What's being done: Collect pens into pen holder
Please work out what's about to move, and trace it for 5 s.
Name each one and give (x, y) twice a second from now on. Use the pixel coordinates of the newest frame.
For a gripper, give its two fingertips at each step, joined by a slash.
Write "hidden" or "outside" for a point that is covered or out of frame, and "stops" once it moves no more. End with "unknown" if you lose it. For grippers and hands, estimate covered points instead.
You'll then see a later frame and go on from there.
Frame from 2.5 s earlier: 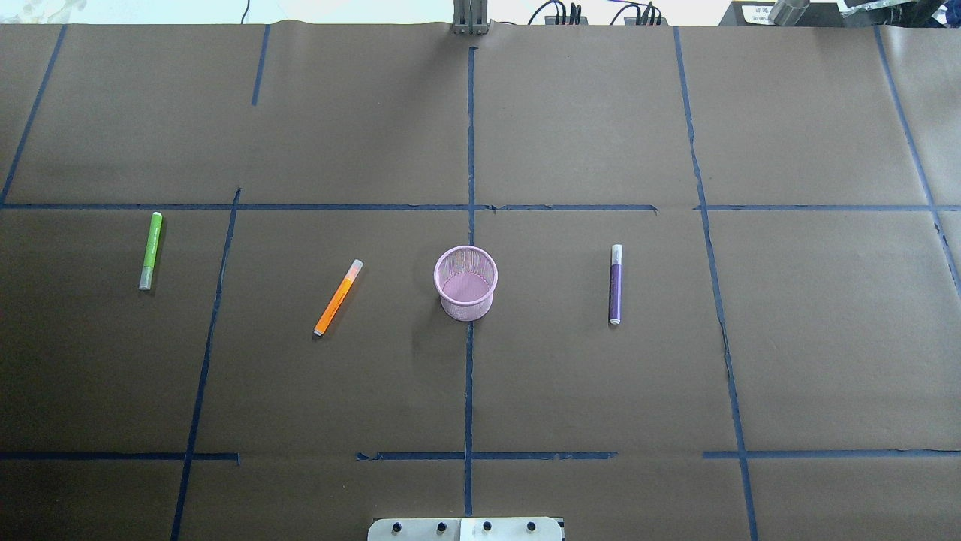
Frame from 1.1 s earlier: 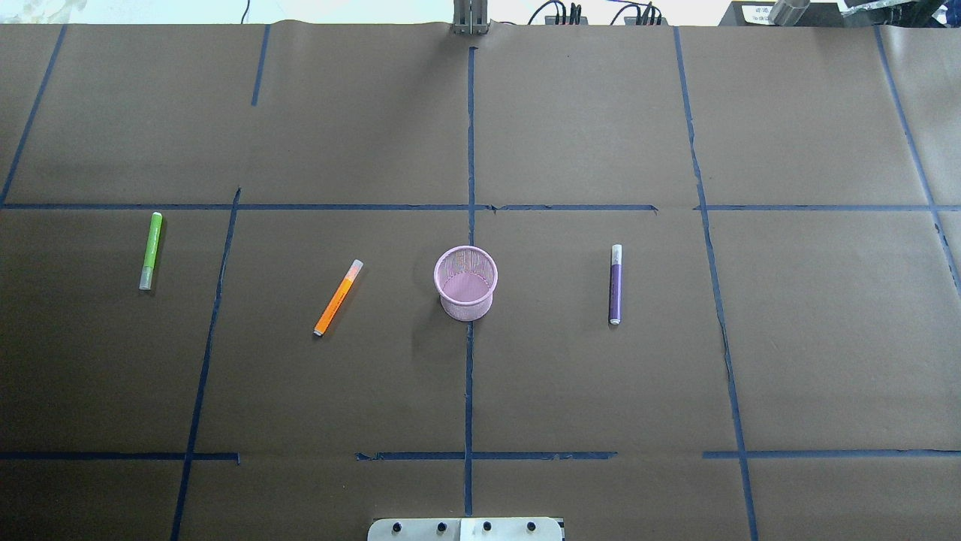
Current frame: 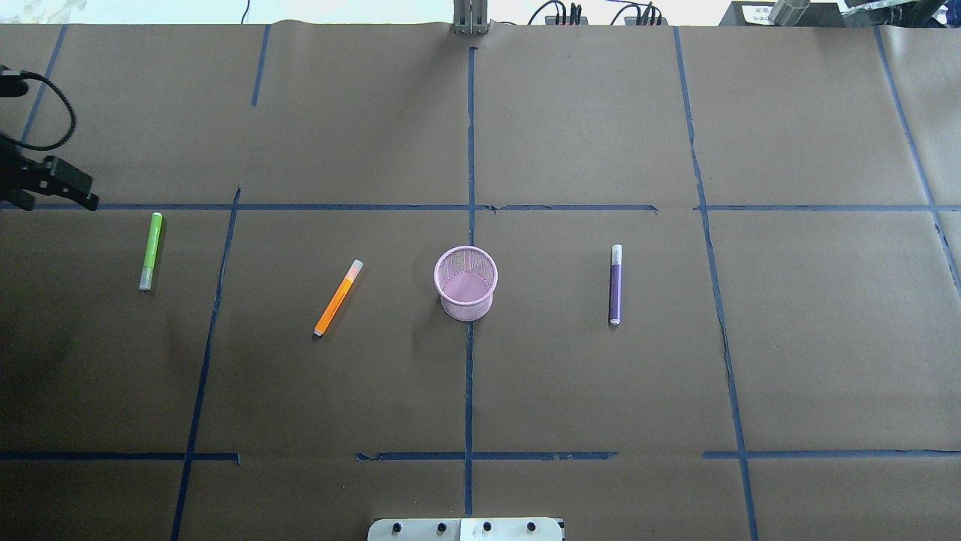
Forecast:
green highlighter pen: (152, 251) (152, 251) (152, 251) (152, 251) (152, 251) (152, 251) (153, 250) (165, 238) (211, 205) (313, 184) (398, 216)
robot's left gripper: (32, 206)/(91, 206) (128, 207)/(180, 206) (134, 210)/(185, 208) (127, 216)/(177, 215) (135, 226)/(182, 224) (139, 228)/(179, 227) (148, 229)/(172, 229) (160, 219)/(171, 219) (205, 171)/(215, 172) (320, 147)/(330, 149) (421, 175)/(431, 178)

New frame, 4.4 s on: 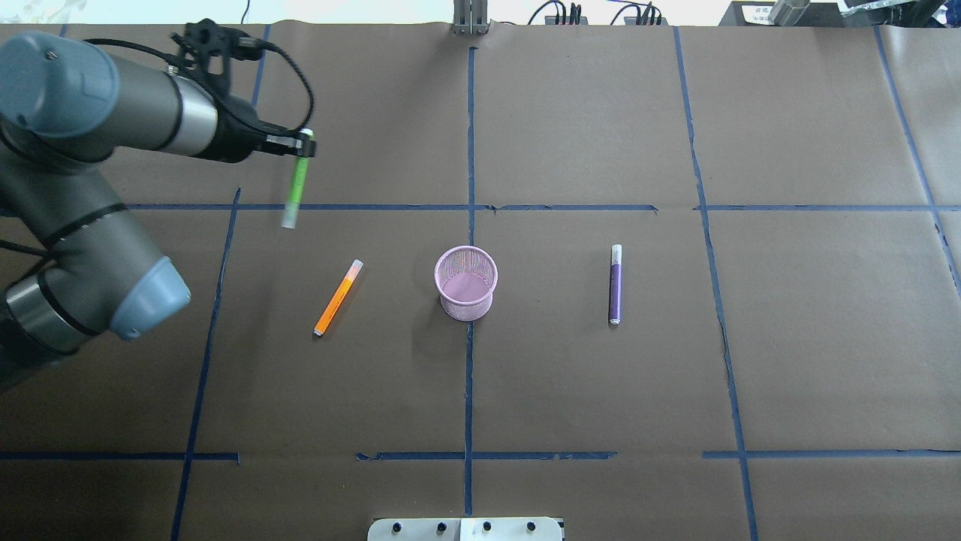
green highlighter pen: (297, 179) (383, 210) (449, 233) (452, 227) (454, 220) (459, 227) (479, 281) (471, 274) stops
robot's left gripper: (299, 148)/(309, 150) (404, 164)/(414, 167) (455, 203)/(464, 209) (453, 187)/(462, 193) (454, 178)/(462, 183) (459, 197)/(468, 203) (459, 209)/(496, 234) (440, 158)/(487, 187) (355, 96)/(403, 116) (232, 54)/(275, 63) (87, 57)/(126, 59)

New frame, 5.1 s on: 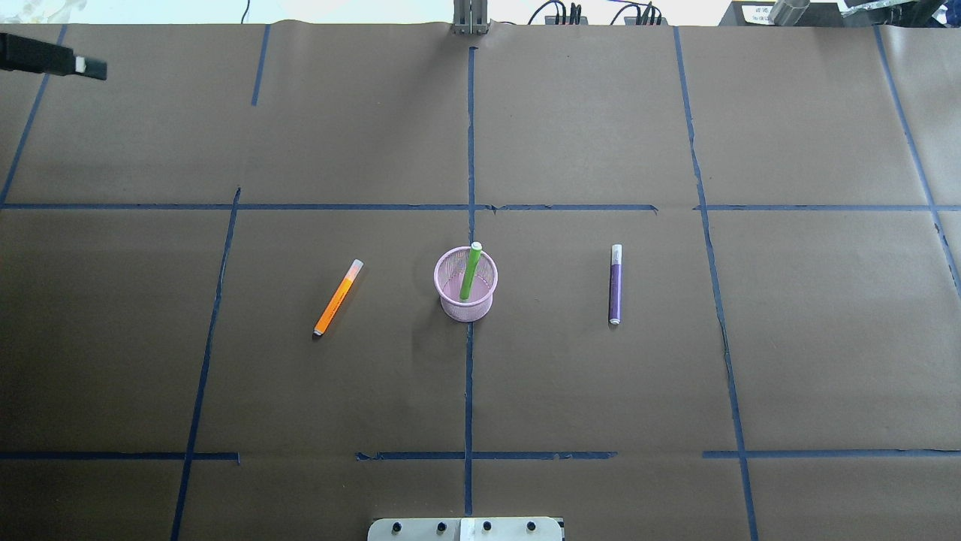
robot's left gripper: (67, 69)/(106, 73) (40, 94)/(80, 103) (40, 96)/(80, 105) (41, 96)/(81, 105) (40, 95)/(81, 104) (40, 92)/(80, 102) (39, 91)/(79, 101) (41, 91)/(81, 101) (111, 119)/(148, 132) (189, 147)/(231, 160) (231, 175)/(277, 191)
robot's right gripper: outside outside outside outside outside outside outside outside outside (950, 96)/(959, 96) (819, 84)/(828, 84)

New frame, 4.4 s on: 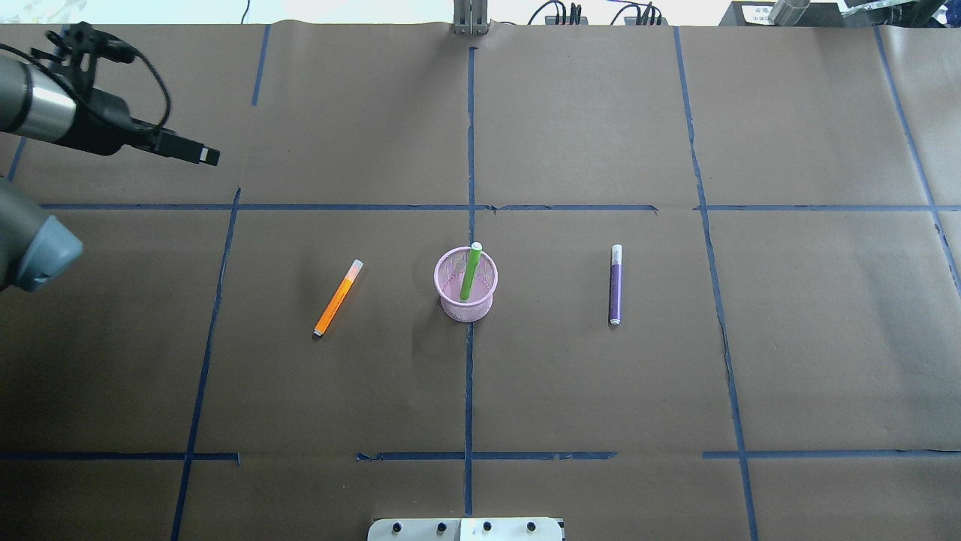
yellow highlighter pen: hidden hidden (599, 147) (549, 185) (478, 230) (467, 241) (467, 263) (468, 272) stops
robot's left gripper: (177, 145)/(219, 159) (226, 170)/(271, 185) (253, 198)/(297, 216) (262, 202)/(306, 220) (264, 201)/(308, 219) (264, 201)/(308, 219) (266, 202)/(311, 220) (296, 212)/(342, 231) (323, 255)/(367, 277) (332, 270)/(375, 293) (329, 270)/(372, 292)
robot's right gripper: (959, 106)/outside (851, 82)/(860, 83) (658, 97)/(669, 97) (523, 153)/(534, 152) (467, 200)/(478, 199) (458, 210)/(469, 208) (440, 217)/(481, 210) (451, 207)/(513, 197) (543, 208)/(607, 205) (585, 212)/(649, 213) (595, 212)/(659, 214)

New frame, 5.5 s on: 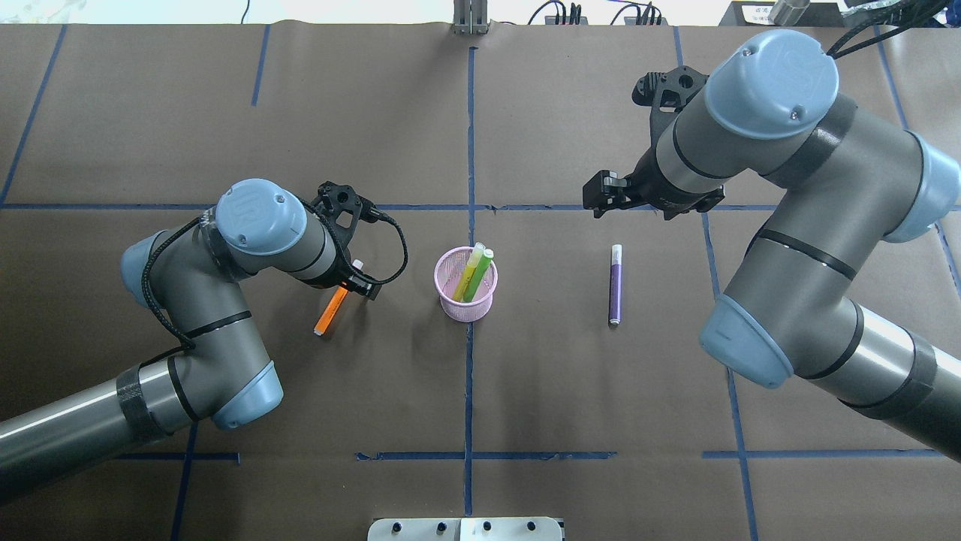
orange highlighter pen: (338, 298) (338, 298) (342, 300) (357, 259) (390, 218) (427, 206) (442, 215) (455, 227) (452, 264) (458, 270) (459, 270)
robot's left gripper: (335, 274)/(367, 291) (340, 278)/(359, 287) (348, 280)/(356, 285) (360, 248)/(369, 253) (400, 182)/(409, 188) (432, 182)/(441, 188) (443, 191)/(451, 197) (455, 203)/(463, 209) (459, 214)/(479, 228) (443, 195)/(485, 221) (388, 168)/(436, 194)
robot's right gripper: (598, 212)/(662, 214) (601, 212)/(666, 213) (605, 213)/(669, 215) (616, 211)/(680, 213) (645, 209)/(709, 215) (650, 211)/(713, 217) (650, 212)/(713, 217) (650, 212)/(714, 218) (652, 211)/(715, 217) (651, 213)/(715, 219) (636, 231)/(698, 235)

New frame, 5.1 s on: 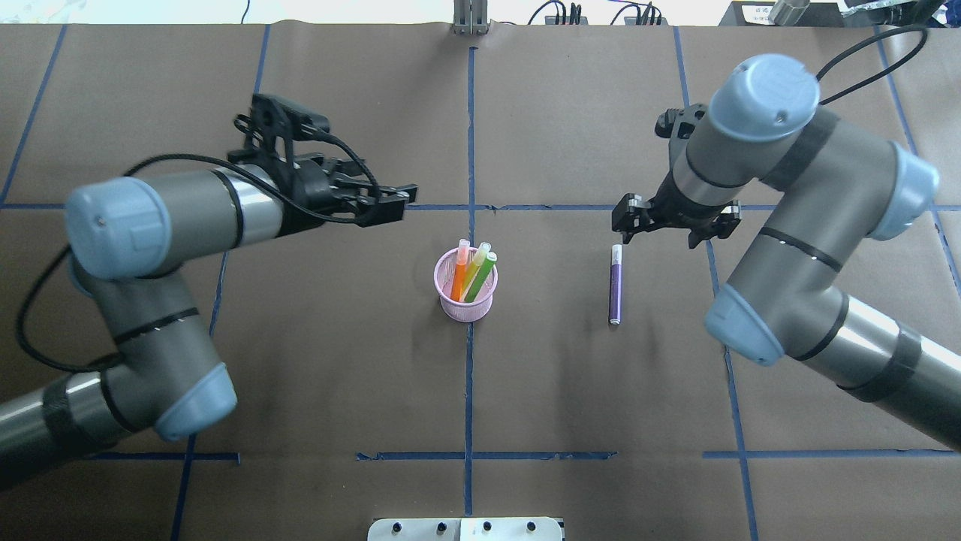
purple highlighter pen: (616, 284) (616, 284) (616, 284) (616, 284) (616, 284) (617, 283) (598, 255) (554, 195) (498, 169) (469, 218) (463, 236)
robot's left gripper: (365, 166)/(413, 191) (241, 154)/(286, 172) (198, 153)/(243, 168) (196, 153)/(241, 168) (195, 153)/(241, 168) (195, 154)/(240, 169) (193, 155)/(238, 170) (193, 157)/(238, 172) (191, 158)/(236, 176) stops
robot's right gripper: (627, 239)/(688, 243) (591, 270)/(645, 274) (594, 279)/(647, 283) (598, 271)/(651, 275) (606, 272)/(637, 274) (608, 270)/(624, 271) (592, 245)/(603, 246) (547, 166)/(558, 167) (484, 148)/(496, 149) (463, 209)/(475, 208) (454, 221)/(466, 218)

